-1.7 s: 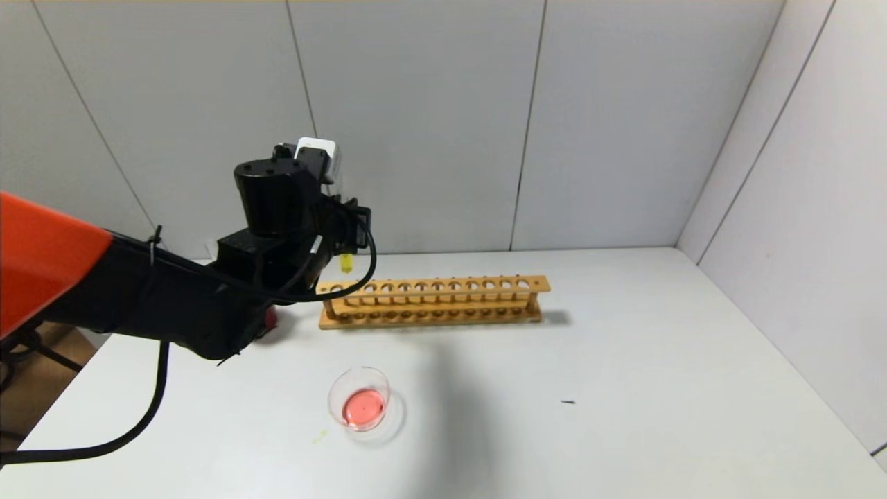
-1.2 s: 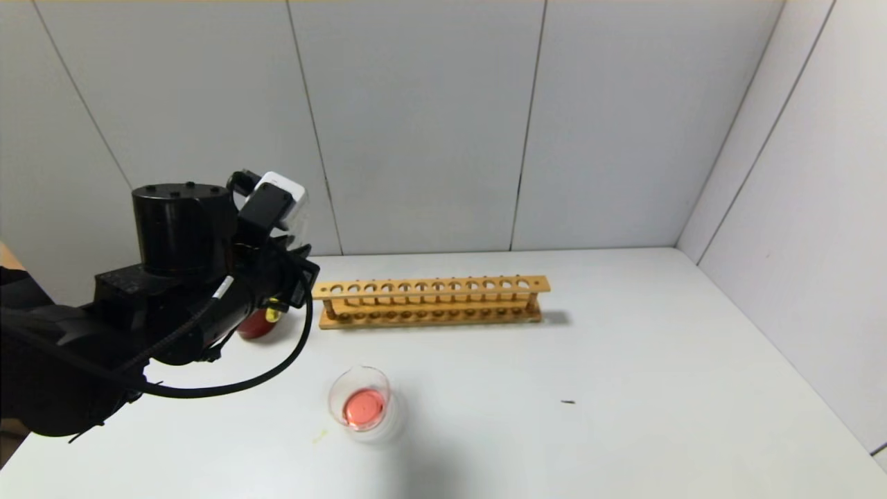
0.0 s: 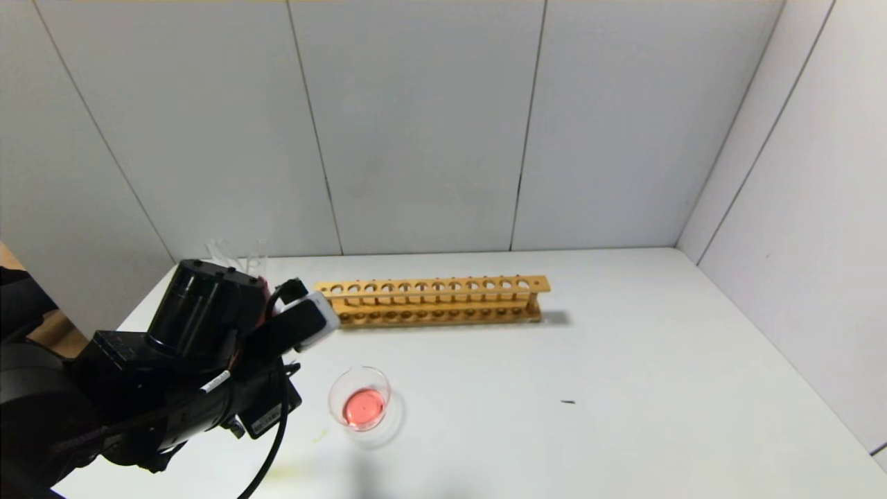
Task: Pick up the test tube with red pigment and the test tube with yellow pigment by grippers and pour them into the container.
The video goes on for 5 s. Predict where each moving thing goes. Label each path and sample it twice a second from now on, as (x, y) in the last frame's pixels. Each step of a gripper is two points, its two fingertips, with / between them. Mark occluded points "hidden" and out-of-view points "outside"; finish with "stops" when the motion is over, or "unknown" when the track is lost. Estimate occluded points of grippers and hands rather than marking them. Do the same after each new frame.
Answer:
test tube with yellow pigment: (270, 380) (274, 404) (274, 419) (271, 421) (266, 420) (265, 420) (263, 414) (261, 404) (259, 395) (262, 387) (263, 380)
robot's left gripper: (288, 345)/(295, 355) (296, 372)/(302, 383) (303, 389)/(307, 401) (309, 393)/(312, 404) (298, 399)/(300, 411) (303, 395)/(305, 407) (295, 398)/(296, 410) (290, 396)/(291, 408) (296, 386)/(297, 398) (298, 380)/(298, 392) (299, 371)/(298, 383)

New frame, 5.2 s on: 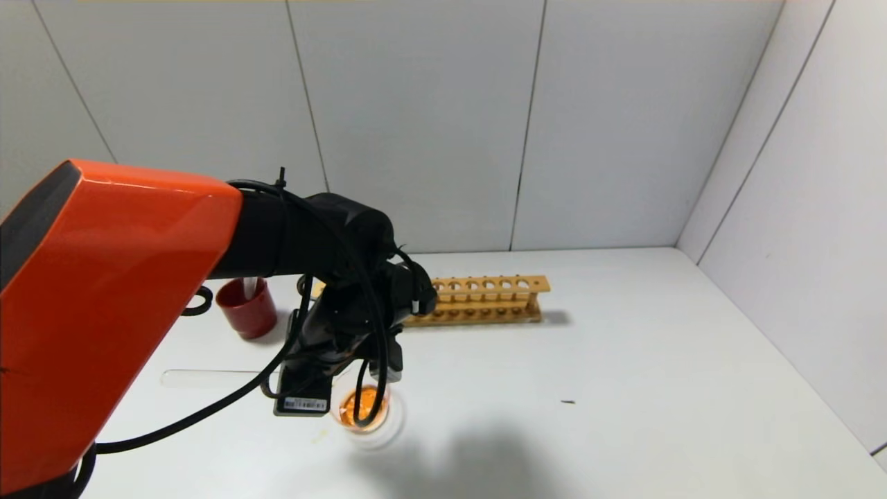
test tube with yellow pigment: (263, 377) (270, 379) (275, 380) (276, 381) (279, 370) (282, 360) (276, 341) (244, 298) (212, 255) (195, 225) (209, 232)
robot's left gripper: (295, 371)/(294, 384) (303, 373)/(302, 385) (308, 373)/(307, 385) (309, 375)/(308, 388) (312, 381)/(315, 393) (311, 354)/(319, 364) (302, 300)/(313, 304) (256, 236)/(268, 238) (201, 197)/(213, 197) (185, 195)/(196, 194) (203, 212)/(214, 211)

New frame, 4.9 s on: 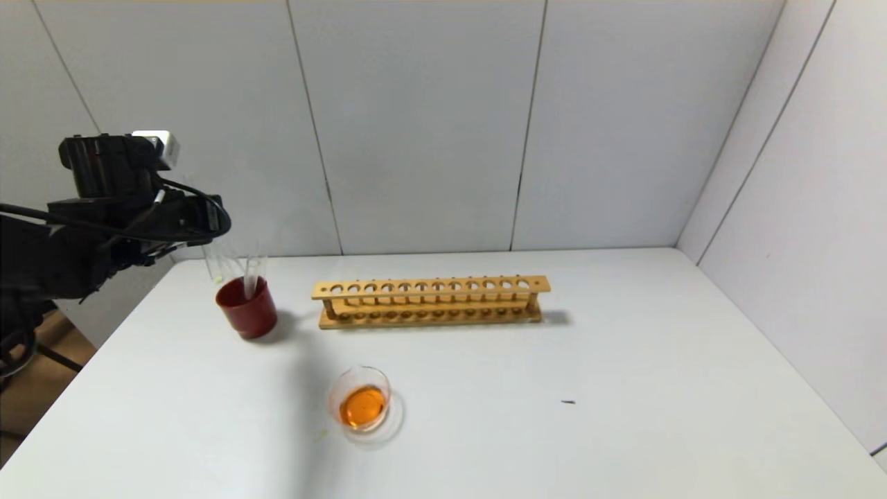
test tube with yellow pigment: (206, 226) (217, 249) (219, 254) (221, 258) (227, 276) (225, 285) stops
robot's left gripper: (198, 203)/(209, 202) (211, 227)/(221, 226) (212, 228)/(222, 227) (211, 229)/(225, 228) (194, 234)/(247, 230) (177, 215)/(244, 215) (121, 189)/(204, 193) outside/(108, 241) outside outside outside

